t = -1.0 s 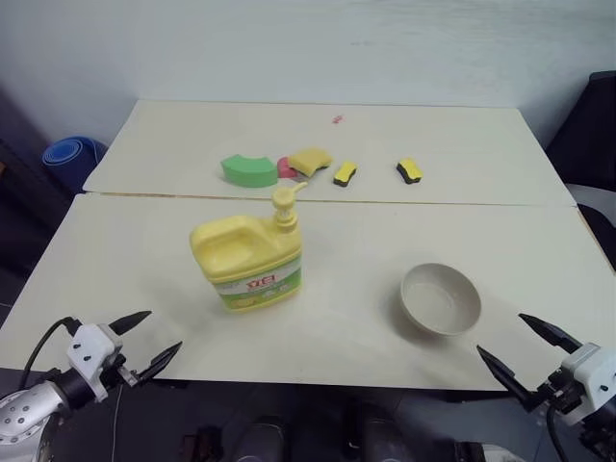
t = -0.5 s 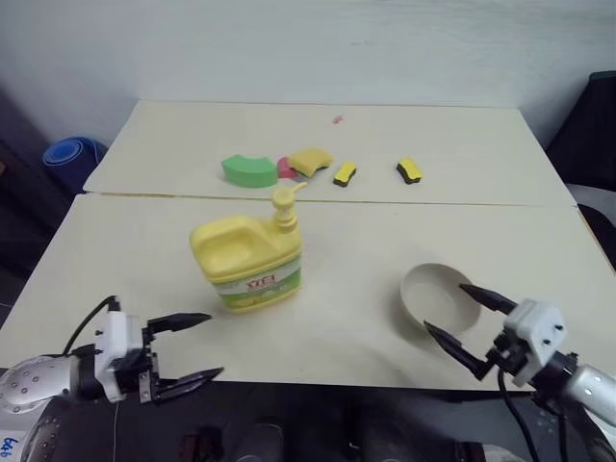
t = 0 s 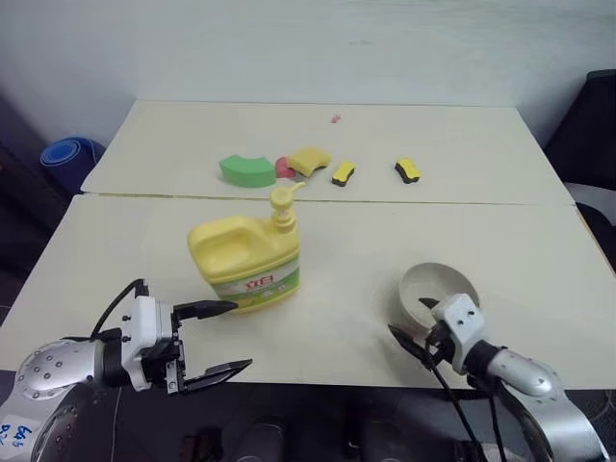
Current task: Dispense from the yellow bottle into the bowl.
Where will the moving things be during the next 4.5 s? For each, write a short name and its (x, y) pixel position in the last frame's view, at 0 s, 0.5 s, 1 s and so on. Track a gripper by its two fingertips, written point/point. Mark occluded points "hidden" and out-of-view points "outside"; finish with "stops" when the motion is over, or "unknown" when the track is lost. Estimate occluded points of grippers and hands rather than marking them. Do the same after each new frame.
beige bowl: (440, 299) (430, 277) (389, 204) (341, 186) (325, 182) (309, 178) (310, 181) (311, 188) (385, 204) (428, 268)
left gripper: (238, 305)/(252, 361) (245, 275)/(262, 331) (253, 133)/(257, 141) (295, 173)/(297, 178) (290, 177)/(292, 182) (285, 181)/(287, 186) (282, 188)/(284, 193) (278, 193)/(280, 198) (212, 191)/(215, 195) (223, 308)/(225, 314)
right gripper: (388, 324)/(419, 298) (396, 296)/(407, 293) (370, 242)/(382, 230) (334, 225)/(343, 209) (321, 223)/(330, 206) (309, 220)/(317, 203) (309, 223)/(317, 206) (310, 228)/(318, 212) (379, 244)/(391, 232) (408, 295)/(418, 287)

